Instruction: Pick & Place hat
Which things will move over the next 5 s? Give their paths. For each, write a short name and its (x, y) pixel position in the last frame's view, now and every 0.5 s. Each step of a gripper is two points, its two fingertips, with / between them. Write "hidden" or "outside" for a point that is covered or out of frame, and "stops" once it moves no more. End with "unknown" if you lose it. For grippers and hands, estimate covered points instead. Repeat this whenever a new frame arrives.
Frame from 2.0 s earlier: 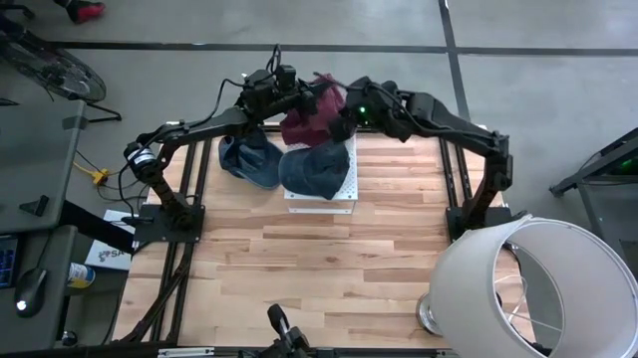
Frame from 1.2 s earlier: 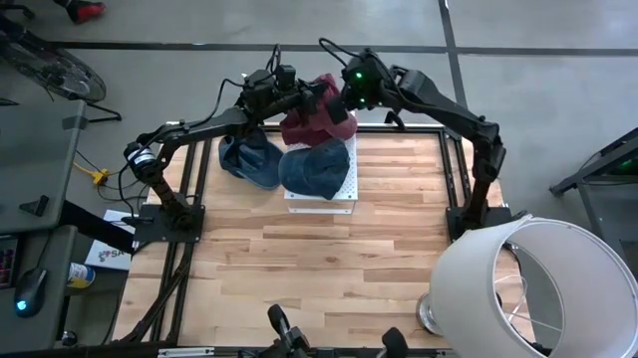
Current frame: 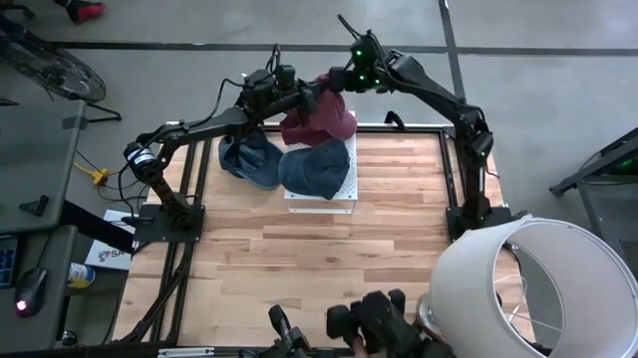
robot's left gripper: (327, 82)/(327, 82) (327, 82)/(327, 82) (327, 82)/(331, 85) (318, 71)/(324, 77) (299, 72)/(307, 81) (288, 81)/(295, 90) (283, 89)/(291, 99) (254, 98)/(265, 108) (234, 109)/(246, 116) (252, 110)/(265, 115) (258, 97)/(263, 99)
robot's right gripper: (343, 85)/(343, 85) (338, 92)/(338, 92) (336, 95)/(336, 95) (334, 98)/(334, 98) (332, 100)/(332, 100) (335, 96)/(335, 96) (346, 75)/(346, 75) (335, 66)/(335, 66) (315, 104)/(318, 97) (322, 115)/(326, 109) (327, 108)/(328, 108)

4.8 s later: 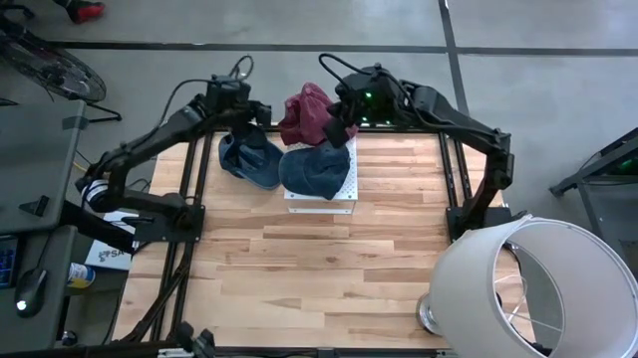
robot's left gripper: (259, 102)/(269, 106) (263, 101)/(264, 101) (279, 106)/(279, 106) (287, 110)/(287, 110) (293, 117)/(293, 117) (300, 113)/(300, 113) (303, 115)/(303, 115) (303, 114)/(303, 114) (297, 112)/(297, 112) (281, 112)/(281, 112) (272, 107)/(273, 108)
robot's right gripper: (327, 110)/(328, 110) (330, 101)/(330, 101) (330, 95)/(330, 95) (330, 93)/(330, 93) (319, 109)/(319, 109) (312, 115)/(312, 115) (309, 121)/(309, 121) (310, 115)/(310, 115) (314, 112)/(314, 112) (315, 112)/(315, 112) (319, 100)/(319, 100)

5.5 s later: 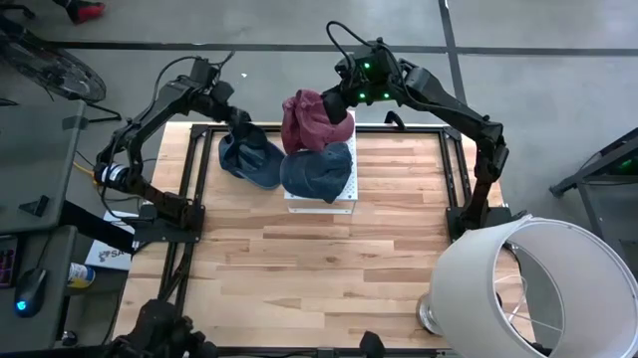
blue baseball cap: (250, 156) (250, 156) (250, 156) (250, 156) (250, 156) (250, 156) (248, 158) (241, 169) (242, 186) (245, 199) (245, 218)
robot's left gripper: (239, 119)/(242, 120) (226, 126)/(236, 131) (219, 139)/(231, 144) (217, 145)/(229, 150) (218, 145)/(231, 150) (222, 151)/(226, 152) (223, 155)/(223, 155) (210, 171)/(210, 171) (218, 183)/(218, 183) (232, 184)/(232, 184) (234, 203)/(234, 203)
robot's right gripper: (321, 97)/(323, 95) (321, 106)/(327, 99) (322, 109)/(329, 103) (322, 110)/(329, 103) (320, 113)/(327, 106) (319, 118)/(325, 110) (325, 123)/(331, 116) (326, 126)/(330, 118) (328, 120)/(332, 111) (328, 138)/(330, 127) (325, 170)/(324, 158)

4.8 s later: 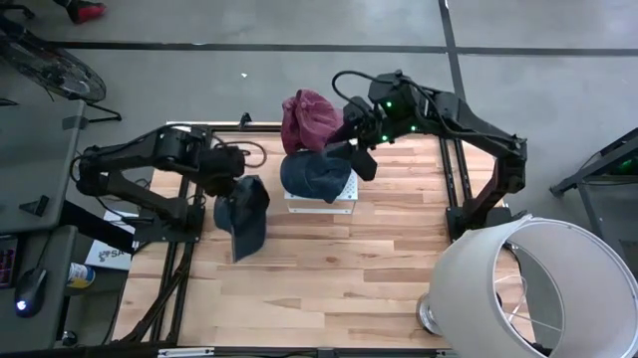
blue baseball cap: (242, 215) (249, 224) (260, 221) (264, 248) (268, 269) (269, 270) (261, 271) (247, 270) (232, 267) (226, 261) (222, 256)
robot's left gripper: (235, 194)/(235, 194) (232, 212)/(232, 212) (243, 218)/(243, 218) (243, 243)/(243, 243) (238, 259)/(238, 259) (241, 257)/(241, 257) (235, 255)/(235, 255) (228, 243)/(228, 243) (208, 239)/(208, 239) (202, 229)/(202, 229) (201, 229)/(201, 229)
robot's right gripper: (326, 156)/(326, 144) (320, 176)/(321, 163) (312, 197)/(313, 184) (307, 214)/(307, 200) (307, 218)/(306, 204) (303, 227)/(300, 215) (296, 245)/(289, 228) (276, 254)/(271, 234) (269, 258)/(263, 238) (249, 265)/(250, 247) (239, 263)/(239, 246)

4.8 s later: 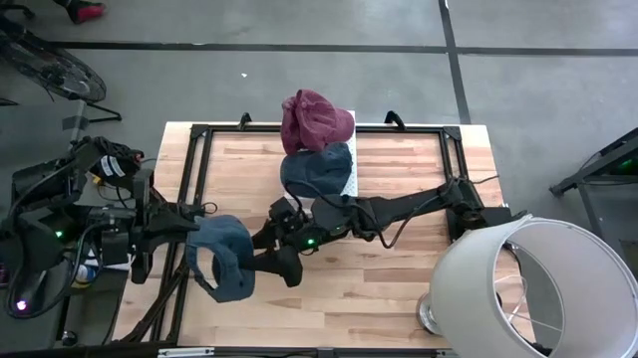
blue baseball cap: (222, 258) (222, 254) (220, 251) (233, 257) (245, 263) (276, 267) (318, 271) (318, 273) (314, 271) (310, 271) (318, 280)
robot's left gripper: (201, 230)/(201, 230) (201, 231)/(201, 231) (199, 236)/(199, 236) (199, 240)/(199, 240) (199, 206)/(199, 219) (195, 187)/(193, 211) (201, 186)/(202, 205) (227, 196)/(234, 210) (267, 207)/(274, 219) (284, 222)/(288, 236) (297, 231)/(298, 245)
robot's right gripper: (241, 265)/(240, 249) (236, 260)/(237, 244) (236, 251)/(237, 242) (238, 248)/(238, 247) (242, 251)/(241, 250) (263, 238)/(262, 237) (317, 254)/(315, 253) (325, 264)/(323, 263) (316, 248)/(315, 247) (313, 246)/(312, 246) (310, 260)/(308, 260)

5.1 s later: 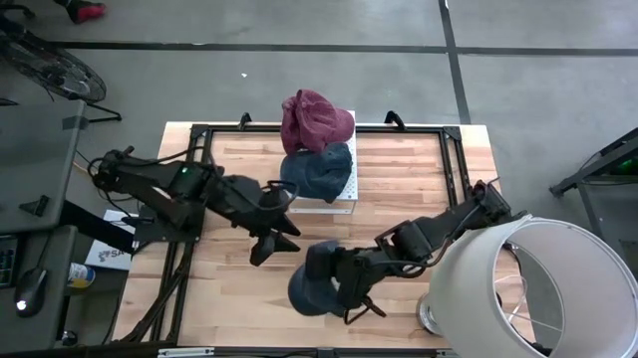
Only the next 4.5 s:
blue baseball cap: (320, 281) (313, 297) (305, 301) (303, 302) (304, 301) (306, 305) (304, 308) (300, 309) (301, 307) (309, 298)
robot's left gripper: (299, 235)/(299, 249) (304, 227)/(297, 244) (293, 247)/(281, 258) (293, 247)/(282, 258) (298, 256)/(287, 266) (294, 266)/(281, 275) (300, 261)/(282, 275) (298, 268)/(279, 280) (296, 279)/(276, 287) (294, 282)/(275, 290)
robot's right gripper: (310, 267)/(309, 267) (304, 279)/(303, 278) (293, 284)/(292, 283) (289, 292)/(288, 291) (287, 289)/(286, 288) (289, 290)/(288, 289) (289, 292)/(288, 291) (288, 295)/(287, 294) (293, 294)/(292, 293) (295, 281)/(294, 280)

